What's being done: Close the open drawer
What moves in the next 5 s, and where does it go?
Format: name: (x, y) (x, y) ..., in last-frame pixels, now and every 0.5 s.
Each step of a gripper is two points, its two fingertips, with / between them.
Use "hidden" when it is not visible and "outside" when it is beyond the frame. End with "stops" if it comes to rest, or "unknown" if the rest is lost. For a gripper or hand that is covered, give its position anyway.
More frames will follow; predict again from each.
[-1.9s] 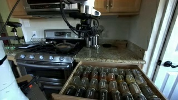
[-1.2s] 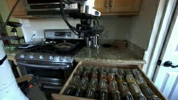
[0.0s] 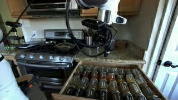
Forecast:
wooden drawer with spice jars: (108, 83) (108, 83) (108, 83) (108, 83) (108, 83) (108, 83) (108, 83) (108, 83) (108, 83) (108, 81) (108, 77)
gripper: (105, 57)/(96, 50) (109, 65)/(99, 57) (109, 67)/(100, 59) (115, 81)/(108, 68) (126, 94)/(121, 83) outside outside outside outside outside (120, 86)/(119, 85)

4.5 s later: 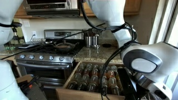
wooden drawer with spice jars: (108, 81) (108, 77) (109, 73) (109, 70) (109, 70) (109, 70) (109, 70) (109, 70) (109, 70) (108, 69) (108, 68)
gripper: outside (119, 84)/(119, 84) (114, 67)/(114, 66) (117, 67)/(116, 66) (118, 71)/(116, 68) (118, 73)/(116, 68) (117, 73)/(115, 70) (116, 71)/(116, 71) (116, 70)/(116, 70) (115, 68)/(115, 68) (115, 67)/(115, 66)

